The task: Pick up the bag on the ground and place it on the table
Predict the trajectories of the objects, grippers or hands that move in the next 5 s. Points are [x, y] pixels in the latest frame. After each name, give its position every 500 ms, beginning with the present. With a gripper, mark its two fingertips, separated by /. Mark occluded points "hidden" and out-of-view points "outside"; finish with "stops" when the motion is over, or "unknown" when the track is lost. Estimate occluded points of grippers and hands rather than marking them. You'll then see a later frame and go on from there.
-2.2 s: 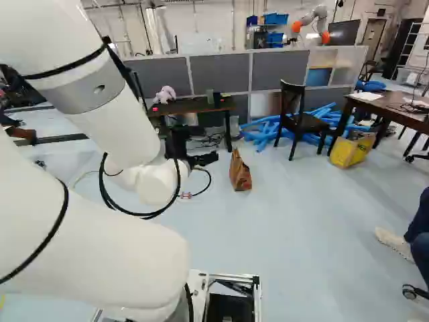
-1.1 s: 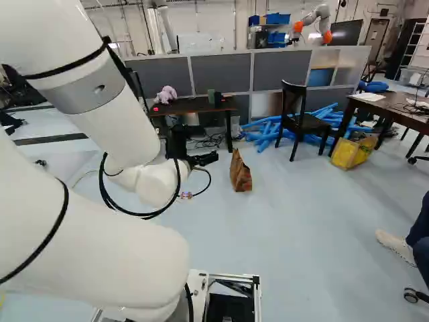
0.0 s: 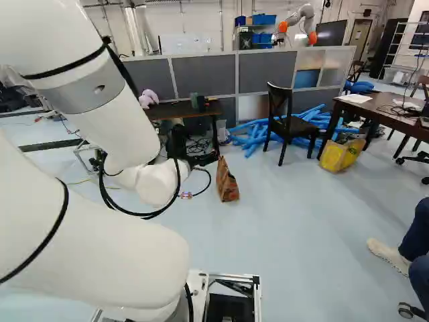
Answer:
brown paper bag with red print: [227, 182] [228, 190] [231, 199] [228, 208] [226, 217] stops
black robot gripper: [166, 135]/[199, 131] [166, 135]/[199, 131] [166, 135]/[199, 131] [167, 137]/[201, 134] [169, 139]/[202, 136] [175, 143]/[206, 141] [182, 149]/[211, 147] [188, 155]/[216, 153] [192, 161]/[220, 159] [196, 167]/[223, 166] [200, 175]/[227, 174]

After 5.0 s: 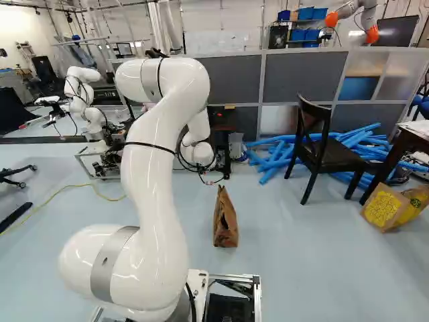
black robot gripper: [200, 175]/[227, 174] [203, 183]/[229, 182] [205, 189]/[231, 188] [206, 194]/[231, 192] [207, 198]/[232, 197] [207, 204]/[232, 201] [208, 209]/[233, 206] [212, 212]/[230, 210] [216, 213]/[227, 212] [218, 213]/[223, 213] [217, 216]/[222, 215]

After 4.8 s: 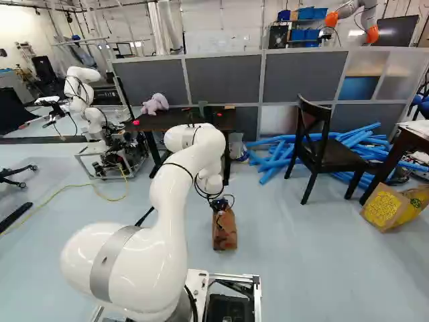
brown paper bag with red print: [225, 225] [222, 230] [219, 235] [217, 240] [216, 240] [215, 239] [214, 238] [214, 235] [213, 231] [212, 228] [212, 228]
black robot gripper: [218, 215]/[223, 214] [215, 217]/[221, 217] [213, 220]/[219, 219] [211, 222]/[216, 222] [209, 222]/[215, 221] [208, 220]/[214, 219] [206, 219]/[212, 218] [205, 215]/[211, 215] [204, 212]/[210, 211] [203, 209]/[209, 208] [202, 206]/[209, 206]

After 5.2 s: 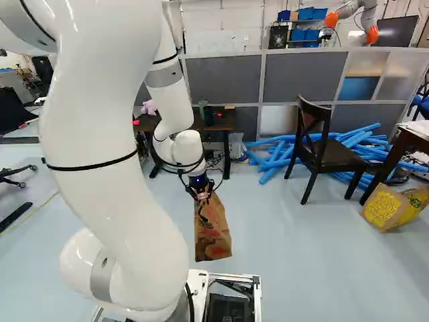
brown paper bag with red print: [212, 227] [211, 227] [211, 223] [208, 217] [204, 209] [200, 201] [198, 194] [197, 184] [196, 174] [194, 164] [192, 154]
black robot gripper: [202, 205]/[208, 205] [200, 203]/[207, 202] [199, 198]/[207, 198] [197, 190]/[205, 191] [194, 182]/[202, 183] [190, 173]/[199, 175] [188, 165]/[197, 168] [186, 155]/[195, 158] [185, 143]/[194, 147] [183, 132]/[192, 136] [181, 121]/[190, 125]

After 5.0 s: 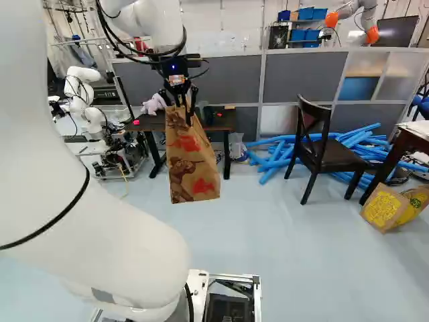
brown paper bag with red print: [192, 154] [189, 144] stops
black robot gripper: [181, 121]/[190, 125] [180, 110]/[188, 115] [180, 110]/[189, 114] [181, 109]/[189, 114] [181, 108]/[190, 112] [181, 105]/[189, 108] [181, 108]/[190, 112] [181, 106]/[190, 109] [181, 109]/[190, 114] stops

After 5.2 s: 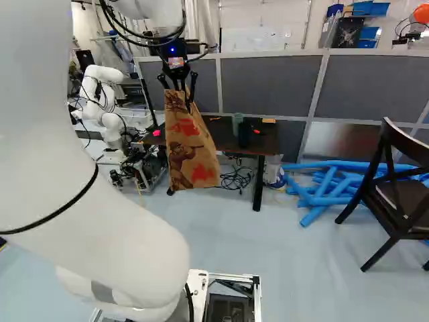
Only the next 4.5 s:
black robot gripper: [181, 109]/[190, 113] [181, 109]/[190, 113] [181, 109]/[190, 113] [181, 108]/[190, 113] [181, 105]/[189, 108] [181, 109]/[190, 114] [181, 109]/[190, 113] [180, 103]/[189, 105] stops

